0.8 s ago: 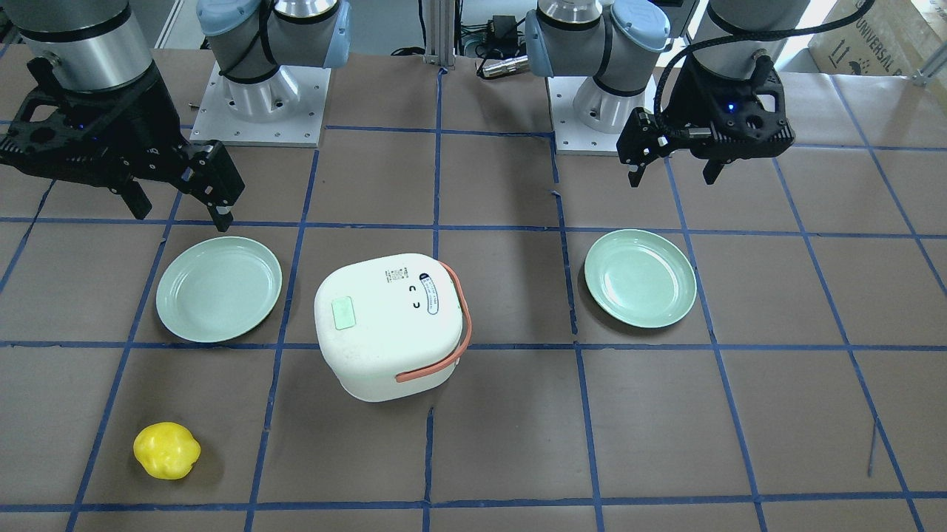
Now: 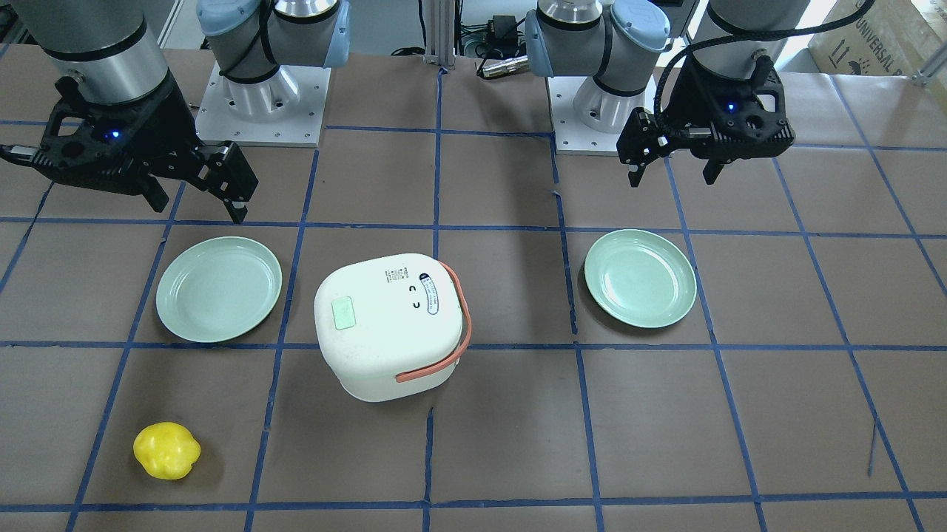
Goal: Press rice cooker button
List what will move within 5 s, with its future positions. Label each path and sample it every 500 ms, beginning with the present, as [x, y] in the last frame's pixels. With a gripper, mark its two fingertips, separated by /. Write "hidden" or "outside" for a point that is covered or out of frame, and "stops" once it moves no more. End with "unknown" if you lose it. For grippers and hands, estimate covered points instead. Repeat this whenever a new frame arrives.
robot's right gripper: [243, 215]/[170, 206] [246, 211]/[174, 201] [247, 210]/[175, 200] [259, 207]/[191, 199] [269, 209]/[251, 208] [291, 225]/[290, 225] [305, 269]/[304, 269] [332, 310]/[328, 310] [351, 319]/[351, 319] [349, 315]/[349, 315] [350, 310]/[350, 310]

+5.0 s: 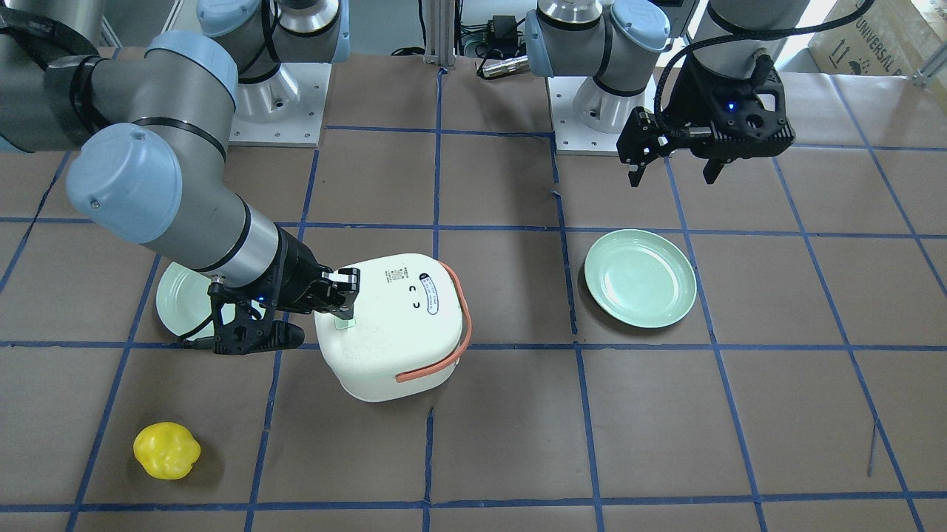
robot's right gripper: [350, 310]/[350, 310] [347, 312]/[347, 312] [346, 313]/[345, 313] [347, 311]/[347, 311] [348, 311]/[346, 311] [346, 295]/[336, 297] [325, 258]/[282, 264] [269, 225]/[190, 228] [250, 213]/[171, 212] [254, 204]/[177, 203] [256, 207]/[179, 206]

